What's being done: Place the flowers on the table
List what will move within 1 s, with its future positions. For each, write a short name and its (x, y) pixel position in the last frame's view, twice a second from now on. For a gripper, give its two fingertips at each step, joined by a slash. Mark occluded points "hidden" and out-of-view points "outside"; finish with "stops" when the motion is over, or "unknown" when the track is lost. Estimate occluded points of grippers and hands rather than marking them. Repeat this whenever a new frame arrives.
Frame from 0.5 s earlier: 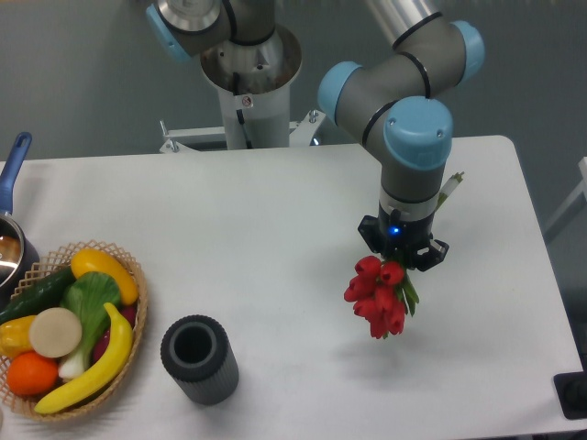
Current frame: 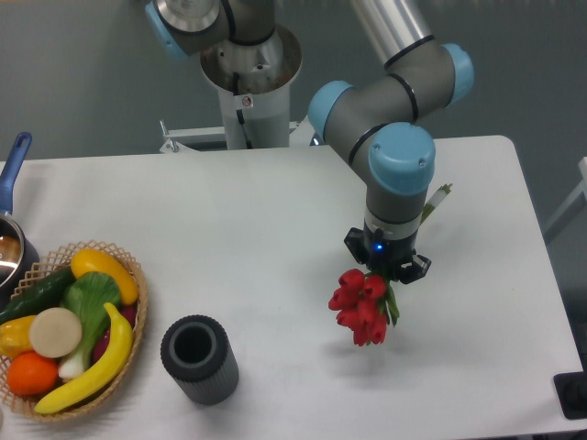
red tulip bouquet: (379, 284) (359, 288) (341, 293)
gripper: (386, 282)/(379, 279) (369, 284)/(355, 277) (381, 291)/(337, 269)

